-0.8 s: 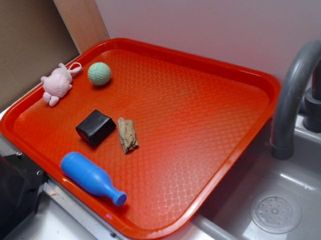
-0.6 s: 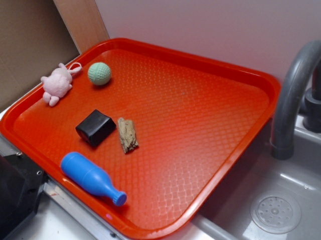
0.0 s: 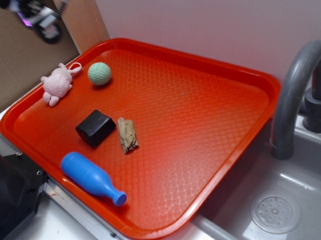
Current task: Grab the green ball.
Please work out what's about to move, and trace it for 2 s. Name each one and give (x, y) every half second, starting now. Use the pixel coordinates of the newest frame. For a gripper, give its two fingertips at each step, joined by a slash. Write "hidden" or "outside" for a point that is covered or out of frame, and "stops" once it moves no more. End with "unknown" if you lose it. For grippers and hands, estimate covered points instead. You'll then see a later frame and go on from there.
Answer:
black robot gripper: (5, 6)/(53, 41) (53, 47)/(92, 71) (83, 71)/(114, 86) (85, 72)/(112, 80) (84, 73)/(109, 82)

